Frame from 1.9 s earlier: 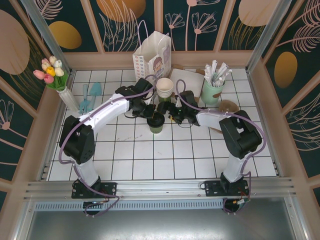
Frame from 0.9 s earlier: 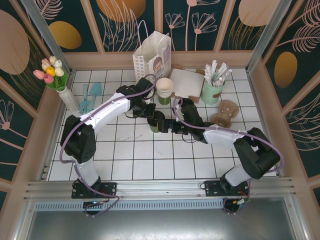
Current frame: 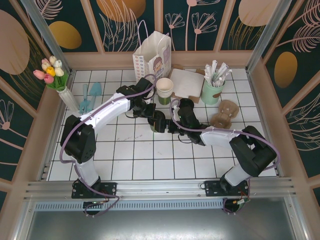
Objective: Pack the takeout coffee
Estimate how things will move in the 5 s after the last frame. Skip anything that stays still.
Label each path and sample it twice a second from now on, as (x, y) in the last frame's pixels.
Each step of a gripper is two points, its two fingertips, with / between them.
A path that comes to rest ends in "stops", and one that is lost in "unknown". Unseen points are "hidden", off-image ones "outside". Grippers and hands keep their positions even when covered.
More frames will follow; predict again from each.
robot's left gripper: (151, 116)/(151, 116) (151, 116)/(151, 116) (150, 115)/(152, 115) (151, 113)/(154, 113) (151, 114)/(155, 114) (143, 111)/(148, 110) (148, 116)/(150, 114) (149, 115)/(151, 114) (144, 118)/(147, 116) stops
robot's right gripper: (156, 125)/(168, 125) (157, 124)/(170, 124) (160, 111)/(169, 115) (159, 115)/(168, 118) (159, 115)/(167, 117) (159, 114)/(166, 116) stops

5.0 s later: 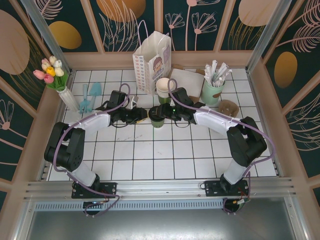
robot's left gripper: (145, 118)/(149, 116) (146, 117)/(149, 115) (149, 116)/(150, 115) (142, 123)/(149, 119) (147, 125)/(154, 119) (149, 127)/(155, 122) (148, 130)/(155, 125) (135, 114)/(143, 111) (139, 110)/(145, 108) stops

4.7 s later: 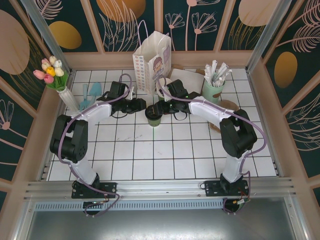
green coffee cup with black lid: (154, 116) (154, 115) (154, 116) (154, 116) (154, 116) (154, 116) (154, 116) (158, 116) (176, 118) (189, 109) (201, 100)
mint holder with wrapped straws: (214, 85) (214, 85) (214, 85) (214, 85) (214, 85) (214, 85) (214, 85) (214, 85) (214, 84) (214, 82) (215, 79)
robot's left gripper: (142, 109)/(147, 107) (137, 108)/(145, 106) (117, 110)/(132, 104) (120, 121)/(134, 112) (126, 122)/(139, 114) (129, 124)/(142, 116) (129, 124)/(142, 116) (125, 121)/(139, 113) (121, 119)/(135, 109) (117, 115)/(130, 105) (115, 116)/(128, 106)
robot's right gripper: (155, 111)/(162, 111) (155, 111)/(162, 111) (156, 108)/(168, 108) (149, 115)/(164, 112) (148, 115)/(164, 111) (145, 115)/(161, 111) (146, 116)/(160, 112) (147, 116)/(160, 113) (172, 118)/(186, 117) (201, 105)/(214, 109) (206, 95)/(218, 100)

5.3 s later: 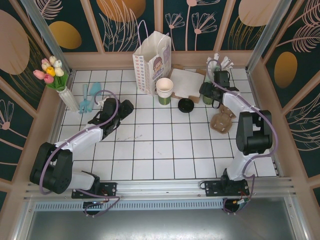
robot's left gripper: (116, 115)/(128, 105) (116, 115)/(129, 105) (117, 115)/(130, 105) (119, 115)/(132, 106) (120, 115)/(132, 106) (120, 115)/(133, 106) (124, 83)/(136, 72) (133, 67)/(144, 53) (138, 62)/(145, 54) (140, 56)/(140, 56) (135, 60)/(142, 52)
robot's right gripper: (204, 89)/(216, 94) (202, 88)/(214, 93) (201, 88)/(214, 94) (201, 88)/(215, 95) (202, 88)/(216, 95) (202, 88)/(217, 94) (207, 81)/(224, 87) (215, 89)/(233, 95) (218, 93)/(236, 100) stops

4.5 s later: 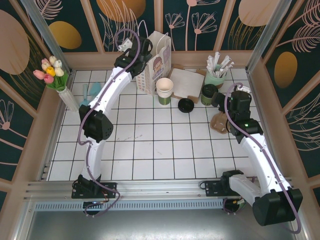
white printed paper bag: (152, 63) (151, 63) (150, 63) (144, 71) (132, 88) (139, 101) (146, 115) stops
brown cardboard cup carrier: (225, 116) (225, 116) (225, 116) (225, 116) (224, 117) (224, 117) (223, 117) (213, 116) (213, 118) (208, 121) (203, 125)
robot's left gripper: (140, 56)/(140, 56) (135, 60)/(142, 52) (139, 62)/(141, 60) (131, 61)/(131, 61) (108, 83)/(108, 83) (108, 101)/(108, 101) (124, 106)/(124, 106) (118, 106)/(131, 99) (108, 106)/(121, 97) stops
robot's right gripper: (219, 95)/(237, 102) (219, 95)/(237, 102) (219, 96)/(237, 103) (218, 96)/(236, 103) (216, 99)/(232, 108) (212, 112)/(226, 121) (197, 118)/(211, 125) (187, 108)/(201, 115) (202, 109)/(217, 112) (192, 116)/(207, 120) (196, 123)/(209, 123)

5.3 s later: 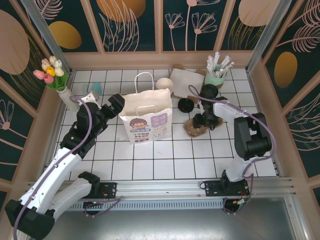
brown cardboard cup carrier: (203, 125) (201, 123) (193, 123) (192, 123) (192, 123) (195, 119) (194, 107) (191, 93) (189, 79) (169, 81) (161, 92)
robot's left gripper: (108, 106)/(120, 97) (108, 106)/(121, 97) (109, 106)/(122, 97) (109, 106)/(122, 97) (109, 106)/(122, 97) (100, 104)/(114, 94) (113, 78)/(131, 77) (133, 69)/(147, 82) (142, 69)/(147, 75) (146, 73)/(147, 74) (145, 72)/(145, 72)
robot's right gripper: (197, 126)/(208, 125) (197, 124)/(205, 124) (185, 124)/(198, 126) (185, 124)/(196, 124) (186, 125)/(196, 125) (190, 122)/(198, 122) (202, 100)/(209, 101) (198, 85)/(205, 86) (186, 81)/(192, 82) (151, 81)/(156, 81) (151, 98)/(156, 100)

